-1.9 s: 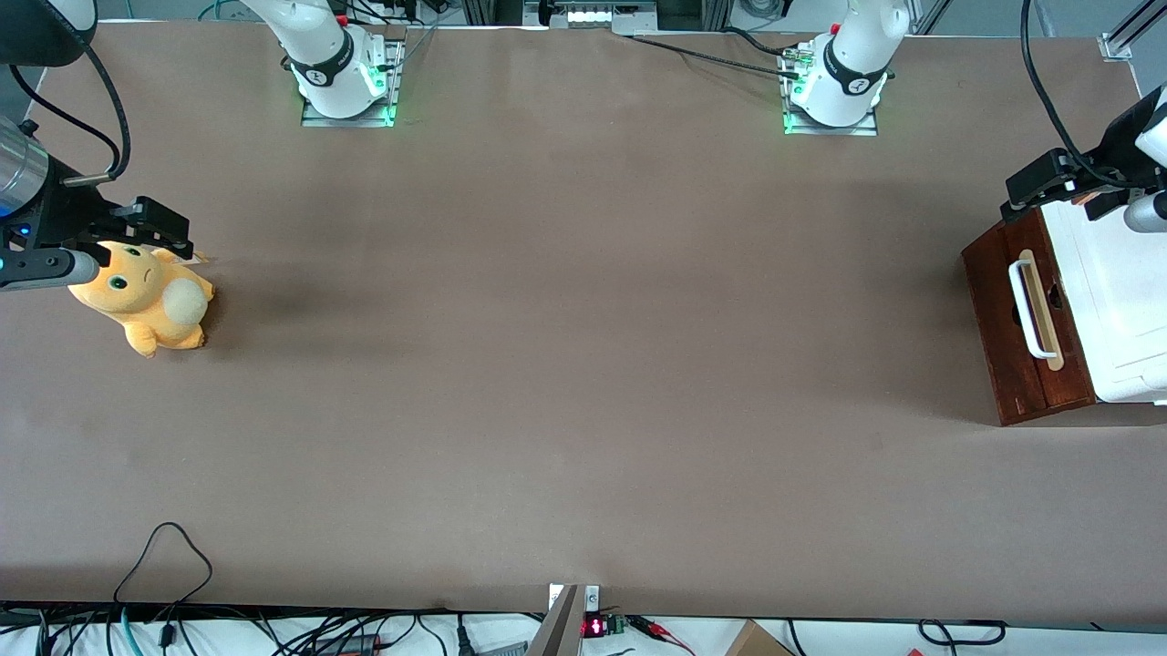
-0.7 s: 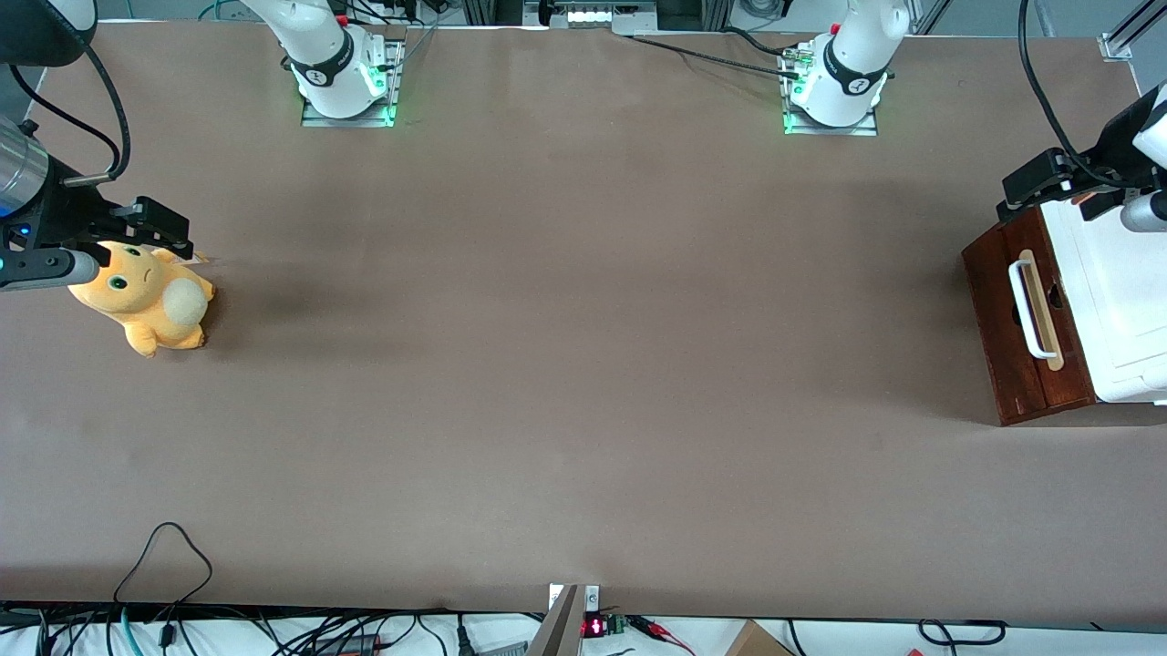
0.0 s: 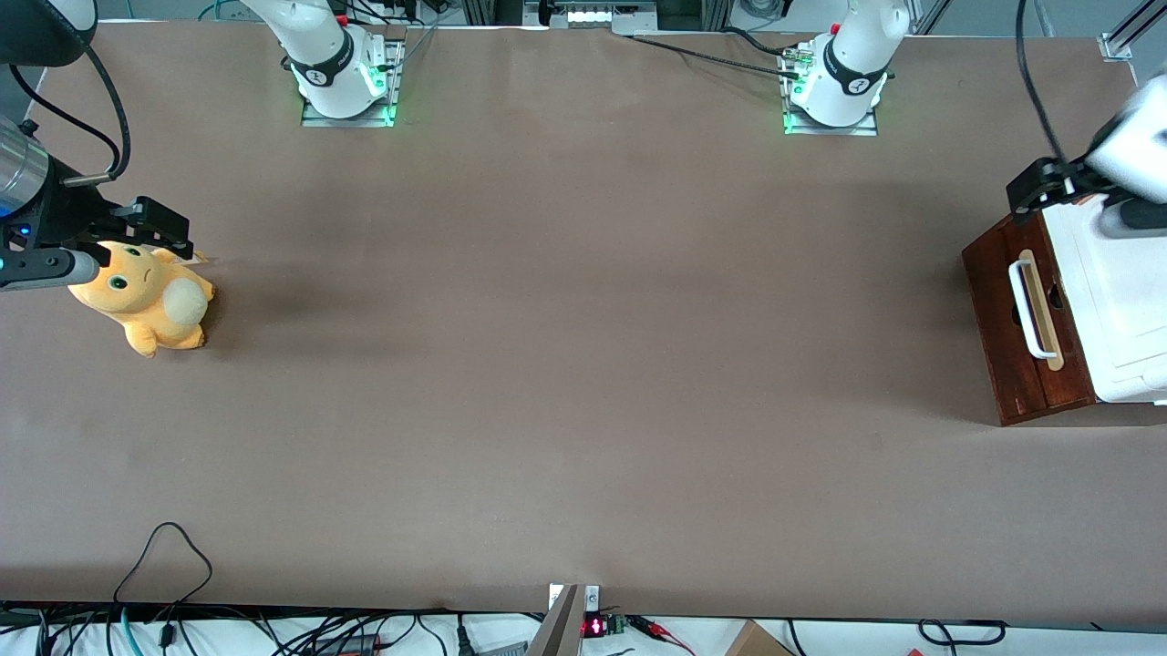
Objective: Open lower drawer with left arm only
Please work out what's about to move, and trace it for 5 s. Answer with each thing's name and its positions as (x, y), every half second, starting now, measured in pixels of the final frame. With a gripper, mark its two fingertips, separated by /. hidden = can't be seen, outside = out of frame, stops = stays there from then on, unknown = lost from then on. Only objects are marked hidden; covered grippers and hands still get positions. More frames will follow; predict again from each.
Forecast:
gripper: (1015, 218)/(1100, 212) (985, 238)/(1062, 223) (972, 273)/(1025, 254) (964, 298)/(997, 282) (975, 318)/(1006, 303) (976, 319)/(1007, 303) (973, 323)/(1005, 308) (982, 330)/(1012, 313) (999, 337)/(1028, 322) (1013, 334)/(1041, 319) (1024, 328)/(1050, 315)

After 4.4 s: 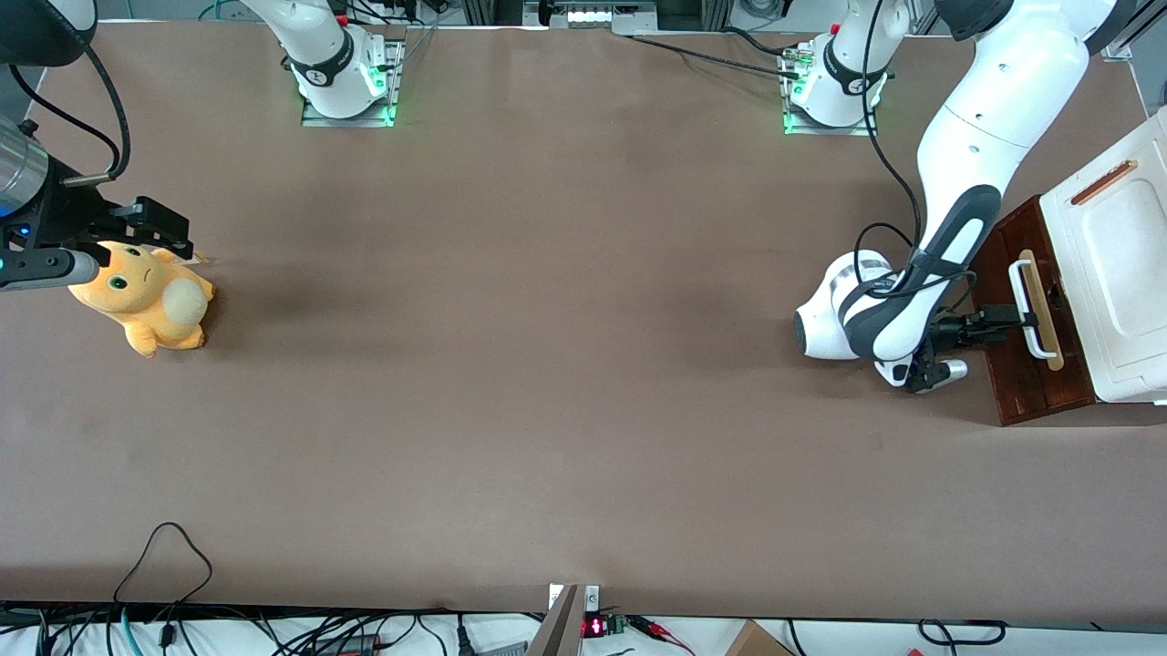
wooden drawer with white handle: (1089, 310) (1089, 310) (1089, 310) (1089, 310) (1089, 310) (1089, 310) (1089, 310) (1087, 310) (1082, 310) (1077, 310) (1053, 310)
gripper: (1009, 335)/(1039, 320) (1023, 328)/(1050, 315) (1025, 322)/(1047, 311) (1030, 315)/(1050, 305) (1035, 313)/(1051, 304) (1037, 311)/(1051, 303) (1039, 309)/(1048, 305) (1040, 309)/(1047, 305) (1037, 309)/(1044, 305) (1027, 310)/(1034, 306) (971, 316)/(977, 312)

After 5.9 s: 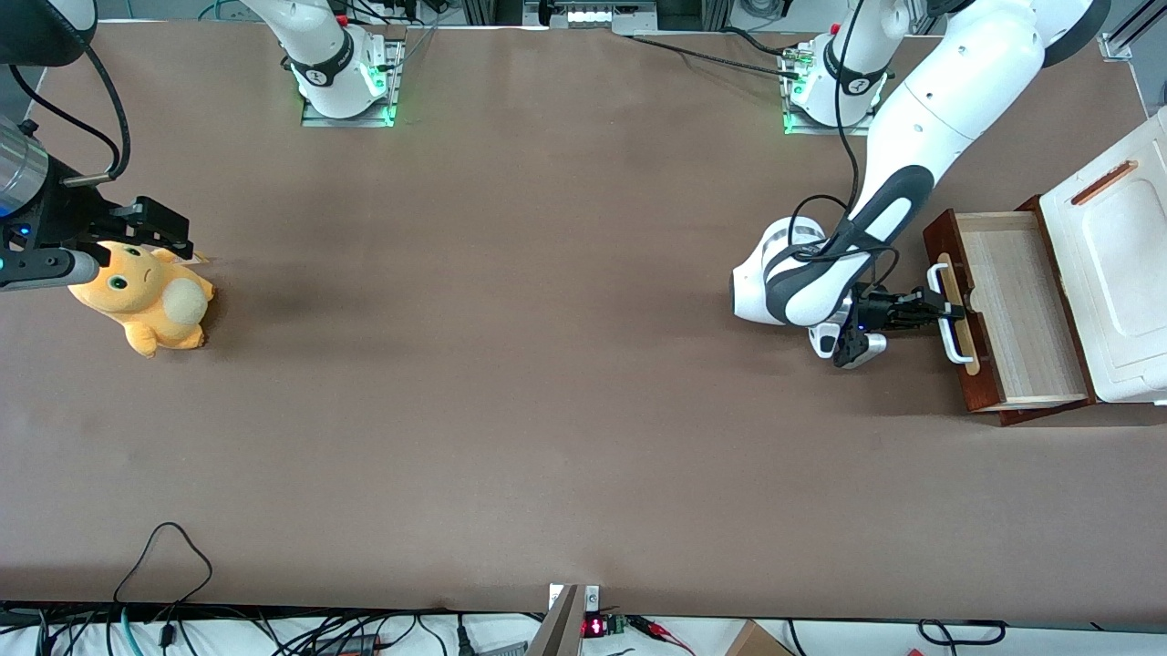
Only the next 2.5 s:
gripper: (958, 319)/(966, 314) (948, 329)/(980, 309) (899, 336)/(951, 313) (944, 301)/(1020, 287) (942, 235)/(1012, 238) (947, 221)/(1017, 226)

